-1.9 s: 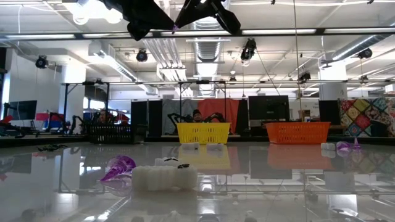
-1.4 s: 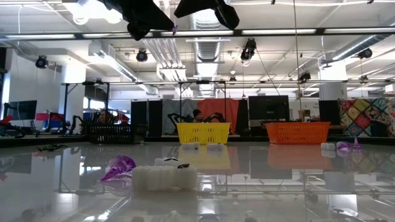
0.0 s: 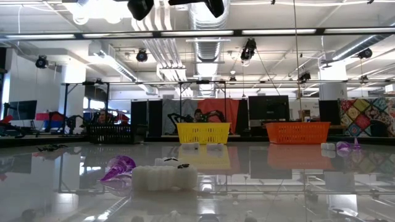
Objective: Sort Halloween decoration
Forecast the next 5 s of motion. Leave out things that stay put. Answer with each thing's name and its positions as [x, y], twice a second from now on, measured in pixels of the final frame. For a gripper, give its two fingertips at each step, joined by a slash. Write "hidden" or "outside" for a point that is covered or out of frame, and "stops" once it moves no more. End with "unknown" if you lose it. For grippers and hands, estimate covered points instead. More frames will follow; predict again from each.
small purple ring: [165, 1] [166, 2] hidden hidden hidden [251, 66] [265, 83] [282, 105] [293, 118] hidden hidden
robot's left gripper: outside outside outside outside [154, 2]/outside [140, 27]/[138, 23] [129, 43]/[128, 42] [124, 46]/[124, 46] [121, 50]/[121, 50] [117, 52]/[118, 52] [116, 55]/[116, 55]
robot's right gripper: outside/[168, 4] [166, 0]/[167, 2] [168, 2]/[169, 3] [174, 8]/[175, 10] [205, 31]/[206, 32] [251, 62]/[251, 62] [267, 85]/[268, 85] [287, 106]/[288, 106] [297, 122]/[298, 122] [299, 132]/[301, 132] [290, 130]/[295, 129]

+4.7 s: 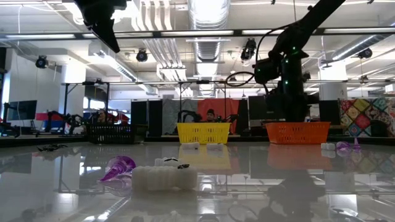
robot's left gripper: [117, 52]/[118, 52] [115, 55]/[116, 55] [112, 60]/[113, 59] [108, 61]/[109, 60] [106, 60]/[106, 60] [101, 51]/[99, 51] [98, 46]/[96, 45] [96, 43]/[94, 42] [95, 43]/[93, 42] [90, 45]/[88, 43] [90, 45]/[88, 43]
robot's right gripper: [295, 132]/[299, 131] [285, 124]/[290, 124] [267, 94]/[271, 95] [281, 71]/[286, 73] [294, 48]/[302, 52] [329, 41]/[344, 43] outside outside outside outside outside

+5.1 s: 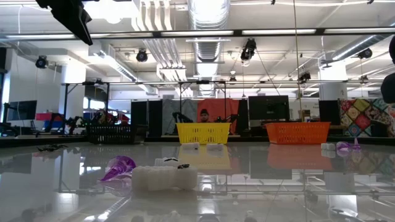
small white ring: hidden hidden hidden [343, 74] [277, 86] [234, 93] [212, 91] [192, 84] [173, 81] [154, 76] [137, 70]
robot's left gripper: [90, 45]/[88, 43] [91, 45]/[88, 44] [89, 40]/[87, 39] [89, 39]/[87, 38] [89, 39]/[87, 37] [90, 38]/[88, 37] [107, 46]/[108, 45] [111, 59]/[113, 58] [114, 63]/[117, 60] [122, 68]/[123, 64] [126, 66]/[126, 61]
robot's right gripper: outside outside outside [374, 70]/[375, 70] [281, 86]/[281, 86] [234, 92]/[234, 92] [212, 91]/[212, 91] [194, 85]/[194, 85] [176, 81]/[176, 81] [156, 70]/[156, 70] [139, 69]/[139, 69]

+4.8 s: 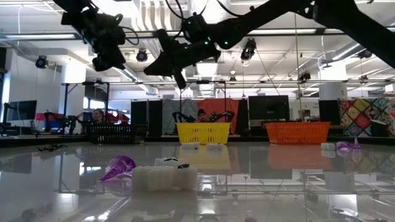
small white ring: [143, 73] [135, 69] [134, 69] [135, 69] [136, 70] [136, 70] [136, 75] [143, 102] [150, 130] [152, 141] [152, 141]
robot's left gripper: [124, 67]/[124, 62] [132, 67]/[132, 61] [135, 68]/[135, 62] [137, 66]/[137, 60] [138, 71]/[138, 66] [139, 68]/[139, 68] [139, 69]/[139, 69] [133, 78]/[133, 78] [132, 79]/[133, 76] stops
robot's right gripper: [145, 72]/[145, 72] [137, 69]/[138, 69] [137, 68]/[137, 68] [136, 68]/[136, 68] [137, 69]/[137, 69] [137, 69]/[137, 69] [137, 68]/[137, 68] [144, 82]/[144, 82] [143, 86]/[146, 88] [166, 93]/[168, 95] [167, 93]/[169, 94]

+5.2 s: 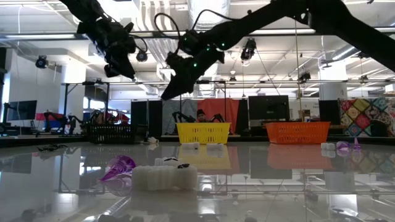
robot's left gripper: [133, 77]/[133, 74] [133, 76]/[134, 73] [134, 76]/[135, 73] [135, 76]/[136, 73] [136, 75]/[137, 72] [136, 75]/[137, 72] [137, 75]/[138, 71] [134, 79]/[135, 76] [136, 80]/[137, 76] [144, 100]/[144, 98] [151, 118]/[152, 115]
robot's right gripper: [162, 97]/[163, 99] [157, 112]/[158, 113] [148, 118]/[150, 119] [152, 126]/[153, 127] [151, 134]/[153, 134] [151, 135]/[153, 135] [152, 137]/[154, 136] [156, 112]/[158, 112] [173, 103]/[175, 104] [190, 75]/[192, 76] [198, 70]/[200, 71]

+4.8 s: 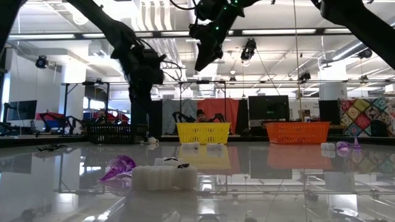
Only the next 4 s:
small white ring: [152, 141] [152, 141] [152, 141] [152, 141] [152, 141] [153, 141] [153, 136] [151, 121] [149, 106]
robot's left gripper: [150, 113]/[151, 110] [151, 121]/[152, 119] [157, 120]/[157, 118] [158, 126]/[158, 125] [152, 133]/[152, 131] [153, 136]/[153, 134] [151, 142]/[152, 141] [154, 130]/[154, 130] [148, 104]/[148, 104]
robot's right gripper: [196, 70]/[198, 71] [200, 74]/[202, 75] [200, 75]/[202, 76] [202, 76]/[204, 77] [202, 76]/[204, 77] [202, 76]/[204, 77] [203, 76]/[205, 77] [203, 76]/[205, 77] [213, 79]/[214, 80]

